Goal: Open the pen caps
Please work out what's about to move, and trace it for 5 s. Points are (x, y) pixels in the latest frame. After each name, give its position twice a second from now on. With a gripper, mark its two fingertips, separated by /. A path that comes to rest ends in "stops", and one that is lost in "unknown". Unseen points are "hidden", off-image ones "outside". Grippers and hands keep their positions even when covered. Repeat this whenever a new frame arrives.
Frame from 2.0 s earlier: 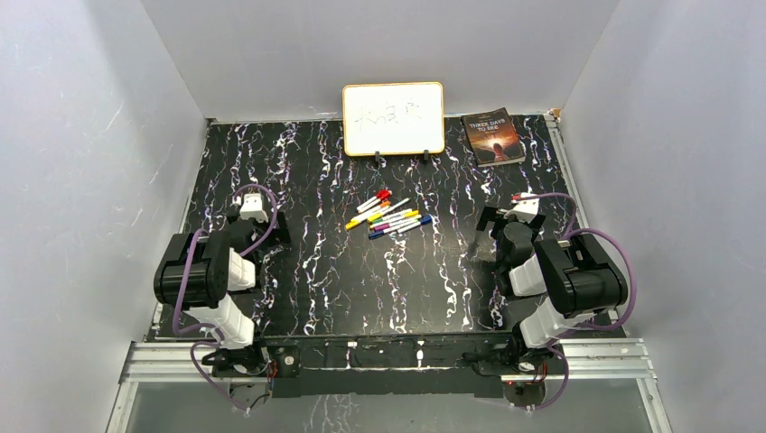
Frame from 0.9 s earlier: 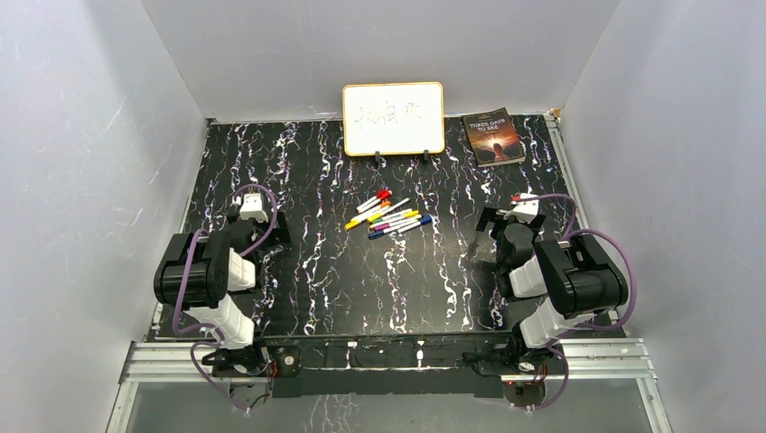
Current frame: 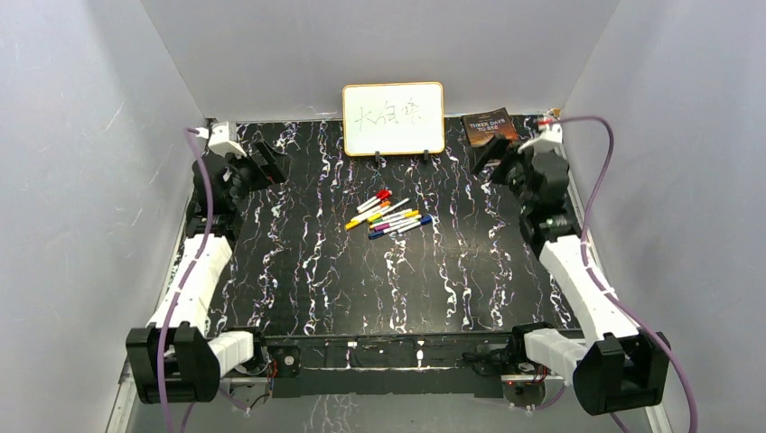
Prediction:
robot's left gripper: (260, 163)/(290, 156) (289, 185)/(308, 174) (298, 199)/(315, 191) (296, 216)/(315, 202) (305, 217)/(321, 203) (307, 235)/(324, 220) (332, 250)/(350, 235) (330, 259)/(350, 247) (326, 266)/(347, 255) stops
robot's right gripper: (469, 148)/(502, 154) (444, 177)/(469, 188) (435, 211)/(454, 224) (441, 231)/(465, 242) (437, 240)/(459, 252) (434, 254)/(453, 265) (435, 244)/(455, 258) (428, 236)/(444, 244) (409, 224)/(424, 228) (416, 224)/(428, 227) (417, 224)/(427, 225)

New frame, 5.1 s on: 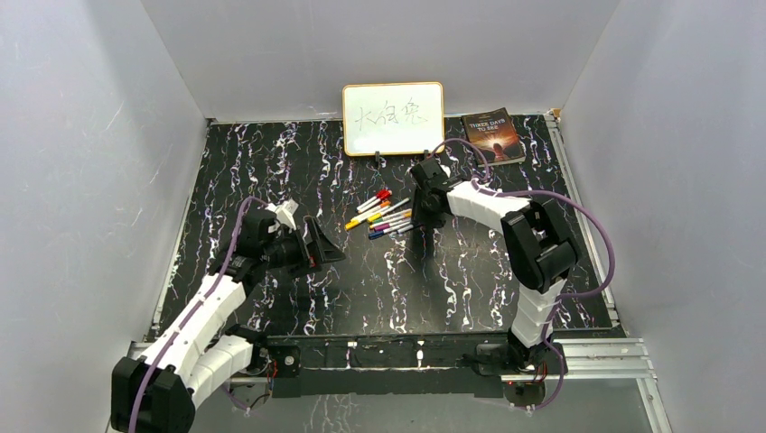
white marker body with blue tip: (413, 225) (413, 225) (413, 225) (413, 224) (415, 225) (423, 229) (424, 229) (415, 230) (389, 240) (366, 256) (362, 258)
blue marker cap: hidden hidden hidden hidden hidden hidden hidden (410, 214) (381, 224) (356, 239) (354, 242)
robot's left gripper: (322, 267)/(344, 255) (314, 269)/(339, 257) (314, 271)/(339, 259) (312, 271)/(337, 259) (311, 273)/(336, 261) (312, 276)/(336, 263) (316, 271)/(339, 258) (332, 260)/(349, 244) (344, 246)/(354, 227) (352, 245)/(361, 225) (349, 248)/(362, 229)
robot's right gripper: (417, 224)/(427, 226) (415, 224)/(426, 225) (412, 223)/(429, 225) (409, 221)/(427, 224) (406, 222)/(422, 224) (413, 226)/(422, 226) (426, 239)/(430, 238) (426, 234)/(429, 234) (407, 235)/(411, 235) (372, 256)/(376, 255) (365, 259)/(368, 258)

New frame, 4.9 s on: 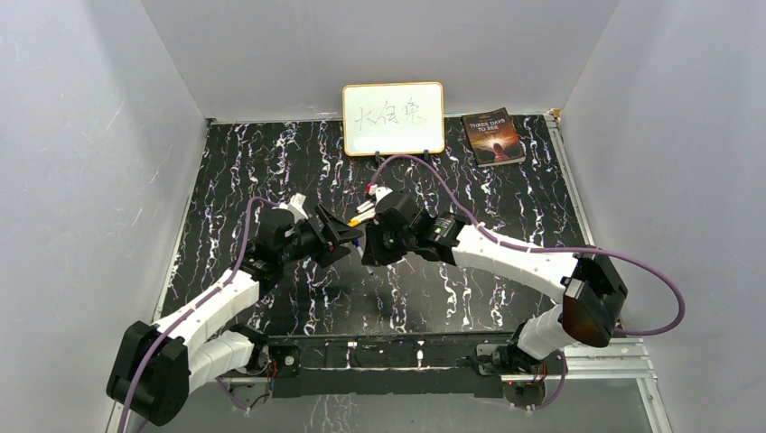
robot's left gripper: (350, 249)/(362, 233) (355, 248)/(361, 240) (355, 248)/(362, 240) (354, 246)/(357, 243) (358, 245)/(360, 243) (366, 245)/(367, 243) (365, 243)/(367, 241) (366, 243)/(368, 241) (366, 244)/(368, 242) (369, 245)/(371, 243) (386, 233)/(388, 232)
robot's right gripper: (364, 261)/(367, 260) (355, 262)/(358, 261) (355, 265)/(358, 264) (356, 271)/(359, 270) (354, 272)/(361, 269) (349, 271)/(361, 267) (351, 271)/(354, 270) (351, 271)/(354, 271) (351, 272)/(354, 271) (354, 274)/(357, 273) (367, 260)/(370, 260)

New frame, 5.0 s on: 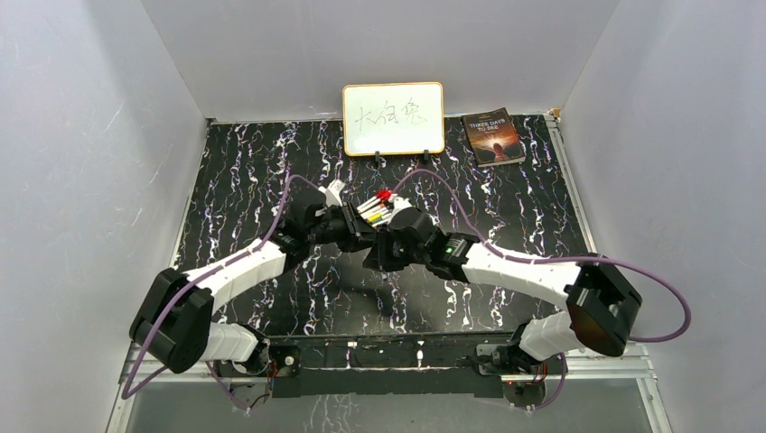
white marker body with blue tip: hidden hidden (396, 286) (440, 250) (446, 261) (449, 266) stops
blue marker cap: hidden (374, 214) (346, 201) (319, 222) (313, 237) (310, 245) (310, 249) (307, 252) (297, 256) (300, 267) (304, 270)
robot's left gripper: (382, 237)/(384, 235) (368, 199)/(370, 197) (346, 194)/(348, 192) (323, 222)/(325, 220) (316, 237)/(319, 236) (315, 240)/(318, 238) (314, 241)/(317, 239) (303, 251)/(307, 249) (295, 260)/(299, 259) (296, 265)/(305, 263) (292, 256)/(311, 251)
robot's right gripper: (364, 265)/(367, 264) (371, 286)/(374, 286) (384, 285)/(387, 284) (437, 250)/(441, 249) (449, 259)/(453, 258) (448, 259)/(454, 259) (448, 259)/(454, 259) (446, 253)/(455, 253) (444, 252)/(453, 251) (443, 252)/(451, 251) (433, 248)/(451, 247)

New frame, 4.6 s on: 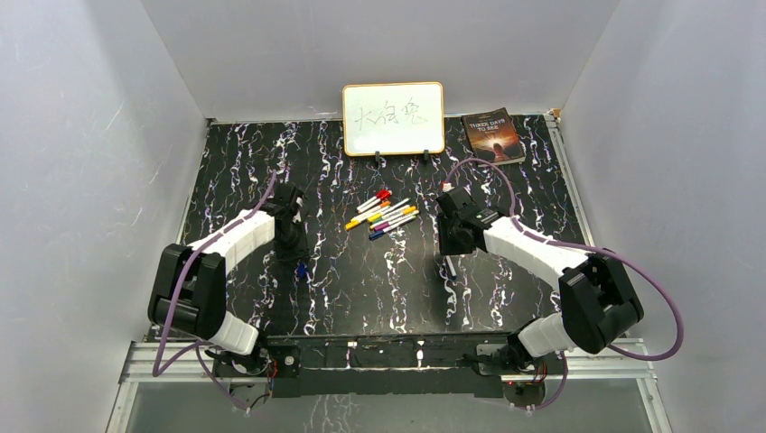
robot's left gripper: (296, 265)/(305, 263) (292, 258)/(310, 254) (290, 251)/(322, 240) (299, 250)/(329, 233) (300, 268)/(328, 254) (297, 275)/(327, 262) (298, 273)/(327, 263) (299, 287)/(327, 279) (304, 294)/(331, 288) (300, 298)/(329, 292) (297, 297)/(326, 291)
robot's right gripper: (443, 252)/(452, 251) (437, 249)/(451, 248) (410, 243)/(441, 243) (395, 242)/(425, 245) (404, 262)/(433, 263) (420, 268)/(452, 266) (421, 268)/(454, 271) (402, 247)/(428, 260) (389, 207)/(400, 215) (382, 235)/(391, 241) (390, 228)/(399, 235)

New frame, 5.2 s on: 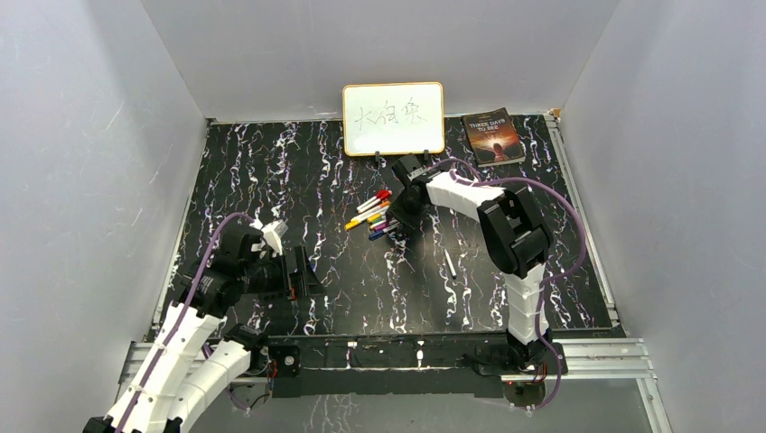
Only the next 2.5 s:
white marker with blue cap: (394, 227) (395, 229) (399, 231) (408, 238) (418, 244) (425, 249)
robot's left gripper: (295, 297)/(326, 290) (294, 297)/(325, 291) (294, 298)/(324, 292) (294, 298)/(324, 292) (300, 297)/(329, 289) (322, 297)/(344, 288)
robot's right gripper: (389, 225)/(397, 231) (392, 227)/(400, 234) (401, 230)/(409, 235) (403, 232)/(410, 236) (411, 238)/(414, 240) (423, 243)/(427, 244)

